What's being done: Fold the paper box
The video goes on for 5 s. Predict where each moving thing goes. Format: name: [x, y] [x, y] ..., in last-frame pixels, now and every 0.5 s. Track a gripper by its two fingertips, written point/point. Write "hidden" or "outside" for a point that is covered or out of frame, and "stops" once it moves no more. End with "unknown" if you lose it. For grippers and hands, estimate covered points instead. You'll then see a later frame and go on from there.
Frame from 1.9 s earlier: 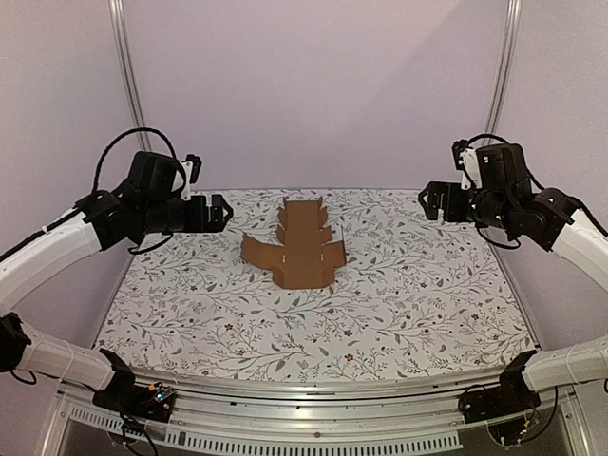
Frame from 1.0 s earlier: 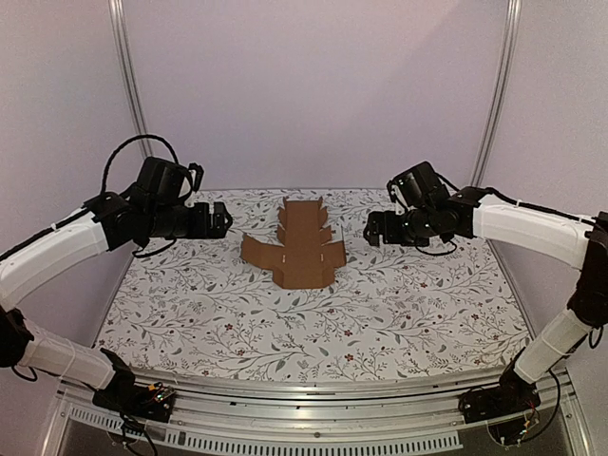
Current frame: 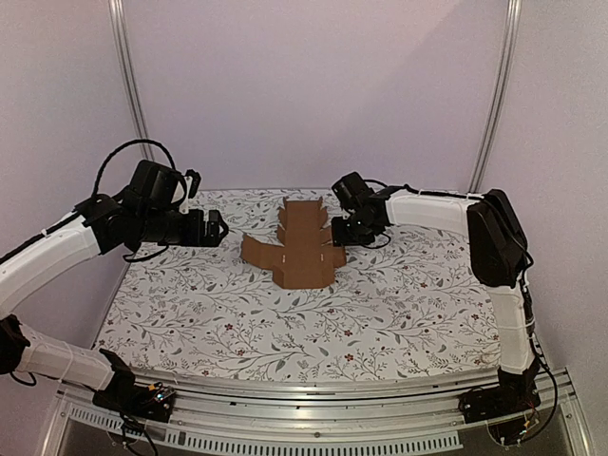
brown cardboard box blank: [299, 250] [298, 258] [307, 293] [327, 320] [326, 319] [326, 319] [326, 319] [326, 319] [328, 319] [342, 319] [343, 317]
robot's left gripper: [191, 231]/[228, 231] [190, 227]/[227, 226] [189, 220]/[226, 219] [192, 223]/[229, 223] [201, 233]/[236, 233] [229, 241]/[262, 243] [292, 234]/[316, 244] [330, 252]/[345, 265] [332, 264]/[340, 272] [336, 269]/[336, 269] [318, 266]/[318, 266]
robot's right gripper: [334, 239]/[351, 239] [346, 245]/[346, 245] [343, 250]/[343, 250] [345, 265]/[345, 264] [345, 258]/[343, 238] [375, 228]/[403, 205] [396, 264]/[428, 262] [408, 259]/[441, 261] [410, 258]/[442, 261] [410, 260]/[442, 263] [403, 245]/[435, 246]

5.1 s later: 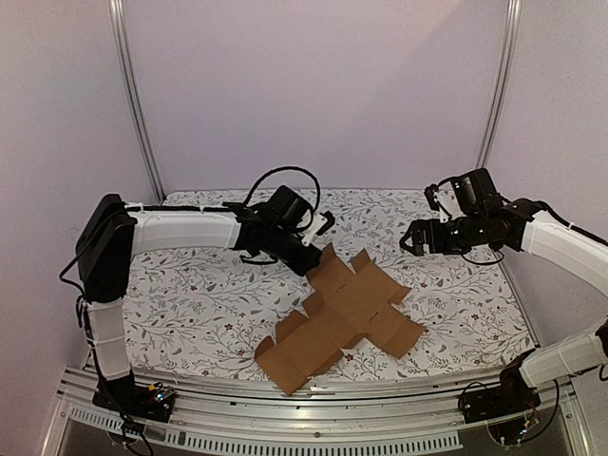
brown cardboard box blank: [343, 316] [345, 308] [344, 306] [343, 304] [343, 302] [340, 300] [340, 299] [340, 295] [330, 287] [325, 288] [324, 286]
robot's left gripper: [316, 264]/[316, 264] [302, 259]/[303, 259] [296, 259]/[297, 259] [290, 256]/[290, 256] [289, 255]/[289, 255] [288, 253]/[288, 253] [280, 249]/[287, 254] [267, 235]/[276, 237] [269, 236]/[275, 235] [300, 209]/[300, 209] [311, 230]/[312, 230]
robot's right gripper: [402, 244]/[433, 244] [383, 230]/[410, 228] [378, 236]/[399, 233] [375, 245]/[387, 243] [375, 246]/[380, 245] [374, 248]/[374, 248] [371, 249]/[371, 249] [362, 247]/[362, 246] [351, 237]/[351, 237] [346, 241]/[346, 241] [347, 239]/[347, 239]

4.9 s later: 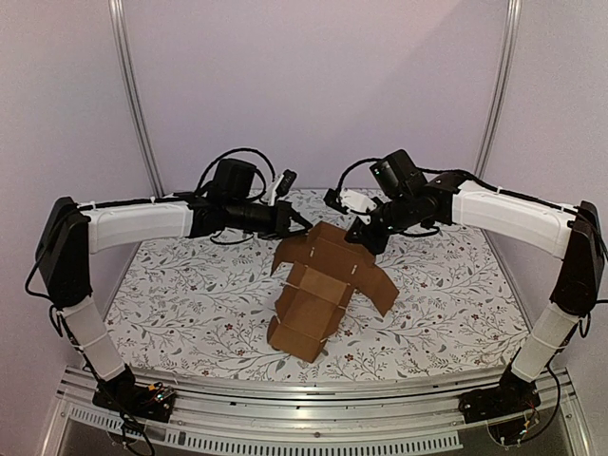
brown cardboard box blank: [324, 286] [322, 284] [318, 280] [321, 280] [321, 285] [314, 294] [311, 296] stops
robot's left gripper: [311, 229]/[312, 229] [321, 230]/[321, 230] [324, 231]/[324, 231] [313, 233]/[313, 233] [295, 246]/[295, 246] [289, 263]/[290, 263] [284, 275]/[284, 275] [290, 280]/[290, 280] [298, 287]/[298, 287] [298, 296]/[298, 296] [298, 296]/[298, 296]
robot's right gripper: [347, 239]/[347, 239] [345, 240]/[346, 240] [342, 239]/[342, 239] [348, 236]/[348, 236] [353, 244]/[353, 244] [352, 255]/[352, 255] [350, 256]/[350, 256] [350, 256]/[350, 256] [350, 257]/[350, 257] stops

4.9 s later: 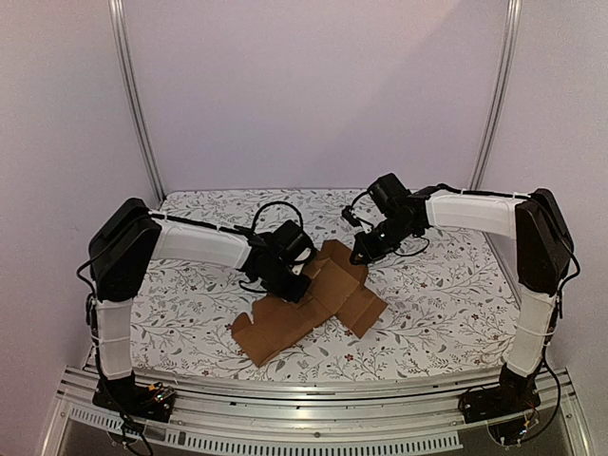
brown cardboard box blank: [311, 300] [316, 304] [319, 308] [320, 312] [323, 306] [321, 306] [320, 310] [320, 317] [322, 316] [322, 311] [321, 311]
robot's left gripper: [299, 296]/[299, 296] [291, 255]/[292, 255] [256, 249]/[258, 249] [266, 261]/[272, 258] [275, 268]/[277, 265] [278, 276]/[278, 272] [279, 273]/[278, 269] [281, 280]/[280, 276] stops
robot's right gripper: [353, 261]/[353, 261] [354, 262]/[354, 262] [350, 259]/[350, 259] [342, 259]/[342, 259] [343, 253]/[343, 253] [341, 254]/[341, 254] [335, 259]/[335, 259] [330, 265]/[330, 265] [327, 261]/[327, 261] [327, 259]/[327, 259] [325, 256]/[325, 255]

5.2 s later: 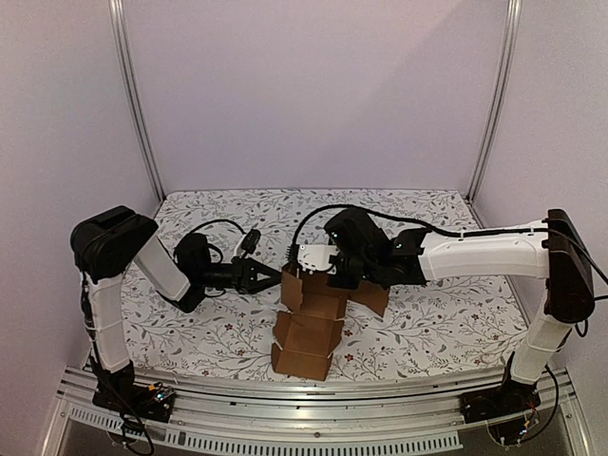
brown cardboard box blank: [320, 311] [320, 313] [321, 313] [322, 309] [320, 305] [320, 307] [322, 311] [321, 311] [322, 316] [324, 326] [328, 323]
robot's left gripper: [281, 279]/[280, 276] [280, 269]/[279, 267] [285, 282]/[286, 280] [288, 287]/[290, 287] [286, 289]/[289, 290] [283, 279]/[287, 281] [284, 283]/[289, 287] [287, 286]/[291, 290] [287, 287]/[292, 291] [284, 282]/[289, 286] [274, 269]/[279, 274]
robot's right gripper: [326, 259]/[326, 259] [328, 261]/[328, 261] [328, 263]/[328, 263] [328, 262]/[328, 261] [328, 261]/[328, 261] [330, 265]/[330, 265] [331, 268]/[331, 268] [333, 266]/[333, 266] [338, 271]/[338, 271] stops

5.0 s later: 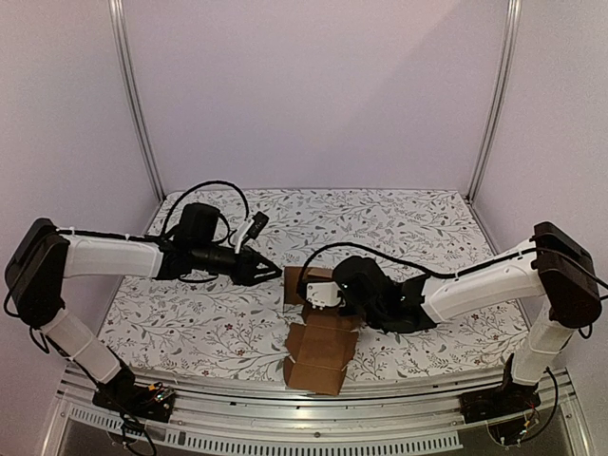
robot's left gripper: [275, 268]/[281, 273] [268, 272]/[275, 276] [271, 275]/[278, 278] [284, 275]/[289, 278] [294, 286]/[299, 289] [300, 293]/[305, 297] [299, 297]/[307, 303] [302, 298]/[311, 304] [301, 300]/[305, 303] [302, 299]/[303, 299] [308, 282]/[308, 282]
robot's right gripper: [338, 275]/[338, 274] [335, 270]/[335, 269] [335, 267]/[335, 267] [335, 267]/[336, 267] [336, 268]/[336, 268] [337, 272]/[337, 271] [335, 279]/[335, 279] [334, 284]/[334, 284] [332, 288]/[332, 288] [319, 299]/[322, 285] [316, 279]/[332, 249]

